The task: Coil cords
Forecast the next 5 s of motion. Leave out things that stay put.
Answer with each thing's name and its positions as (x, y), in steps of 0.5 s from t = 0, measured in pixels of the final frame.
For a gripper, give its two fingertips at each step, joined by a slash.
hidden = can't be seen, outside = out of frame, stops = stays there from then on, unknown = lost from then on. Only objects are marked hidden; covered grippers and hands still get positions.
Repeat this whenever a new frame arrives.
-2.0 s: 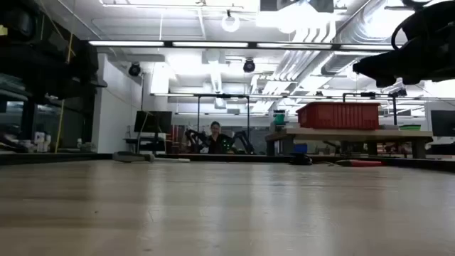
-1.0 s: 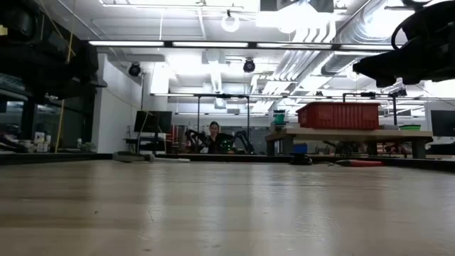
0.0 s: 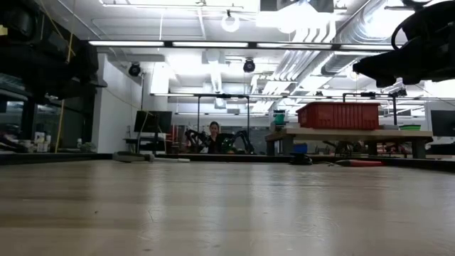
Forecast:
black spool: (301, 159) (301, 159) (301, 159) (301, 159) (301, 159) (301, 159) (301, 159) (301, 159) (301, 159) (298, 159) (290, 159)
robot's left gripper: (100, 85)/(109, 79) (118, 74)/(122, 61) (170, 26)/(172, 11) (215, 42)/(217, 22) (239, 47)/(241, 32) (199, 27)/(200, 15) (197, 36)/(198, 24) (195, 70)/(195, 69) (191, 81)/(191, 81) stops
robot's right gripper: (359, 65)/(352, 68) (359, 65)/(352, 68) (359, 65)/(352, 68) (359, 65)/(352, 68) (349, 60)/(347, 62) (349, 50)/(348, 52) (345, 6)/(346, 16) (308, 105)/(308, 105) (294, 137)/(294, 137) (296, 153)/(296, 153) (292, 143)/(292, 143)

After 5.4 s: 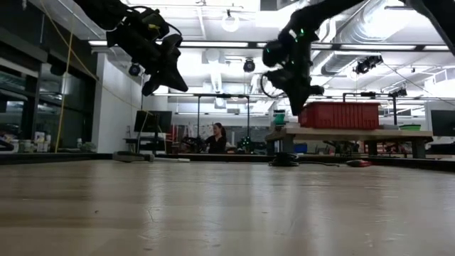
black cord: (290, 161) (290, 161) (290, 161) (284, 145) (277, 129) (245, 62) (225, 32) (227, 37) (231, 42) (231, 46) (228, 49)
black spool: (284, 159) (284, 159) (284, 159) (278, 141) (272, 123) (243, 59) (223, 27) (225, 4) stops
robot's left gripper: (186, 86)/(186, 86) (186, 86)/(186, 86) (187, 86)/(187, 86) (187, 85)/(188, 85) (203, 44)/(203, 44) (202, 24)/(202, 21) outside outside outside outside outside
robot's right gripper: (295, 115)/(295, 115) (283, 133)/(288, 137) (284, 145)/(290, 150) (279, 150)/(284, 154) (278, 130)/(278, 130) (247, 44)/(247, 44) (231, 16)/(231, 16) outside outside stops

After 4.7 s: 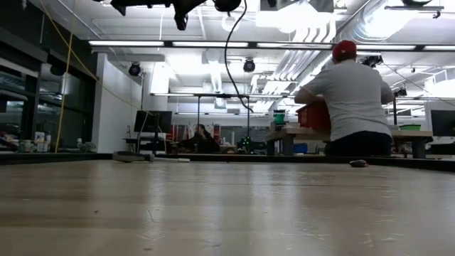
black cord: (230, 47) (226, 50) (225, 51) (224, 51) (222, 49) (223, 49) (220, 51) (222, 54) (226, 58) (235, 54) (249, 54)
robot's right gripper: outside outside outside outside outside outside outside/(271, 5) outside/(245, 0) outside/(241, 6) outside outside

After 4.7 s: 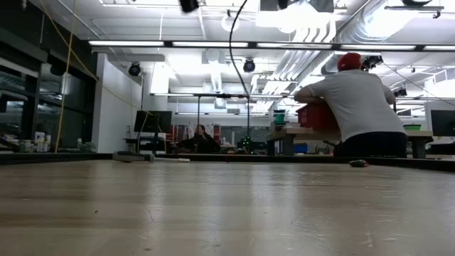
black cord: (234, 53) (258, 55) (266, 74) (248, 94) (239, 86) (240, 88) (249, 88) (257, 85) (249, 75) (320, 132) (336, 148)
black spool: hidden hidden (209, 4) (209, 8) hidden hidden (218, 32) (254, 154) (241, 151) (225, 157) (225, 158)
robot's left gripper: outside outside outside outside outside outside outside (182, 33)/(183, 21) (200, 80)/(201, 71) (189, 114)/(189, 104) (204, 113)/(207, 106)
robot's right gripper: outside outside outside/(271, 1) outside outside outside outside outside outside (331, 45)/(331, 48) (288, 73)/(296, 81)

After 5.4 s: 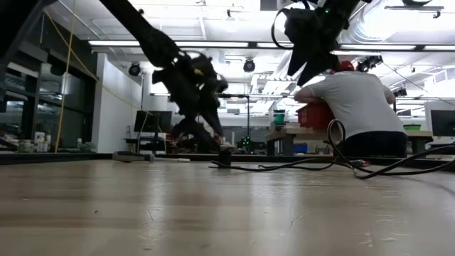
black cord: (348, 161) (348, 161) (348, 161) (326, 147) (303, 134) (291, 132) (283, 132) (279, 132) (283, 134) (288, 135) (301, 131)
robot's left gripper: (212, 140)/(220, 131) (209, 148)/(219, 139) (217, 152)/(224, 146) (227, 94)/(227, 94) outside outside outside outside outside outside outside
robot's right gripper: (290, 76)/(299, 85) (291, 74)/(299, 83) (291, 74)/(299, 83) (280, 50)/(285, 62) (246, 7)/(250, 23) (217, 2)/(222, 18) outside/(224, 16) outside/(222, 7) outside/(223, 5) (224, 2)/(224, 4) outside

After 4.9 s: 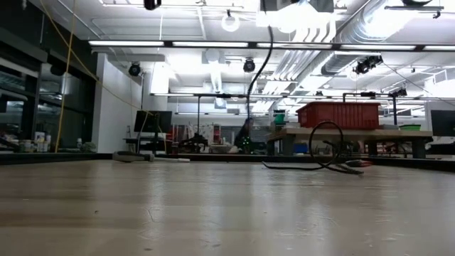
black cord: (302, 132) (297, 127) (293, 122) (295, 119) (292, 118) (284, 119) (277, 119) stops

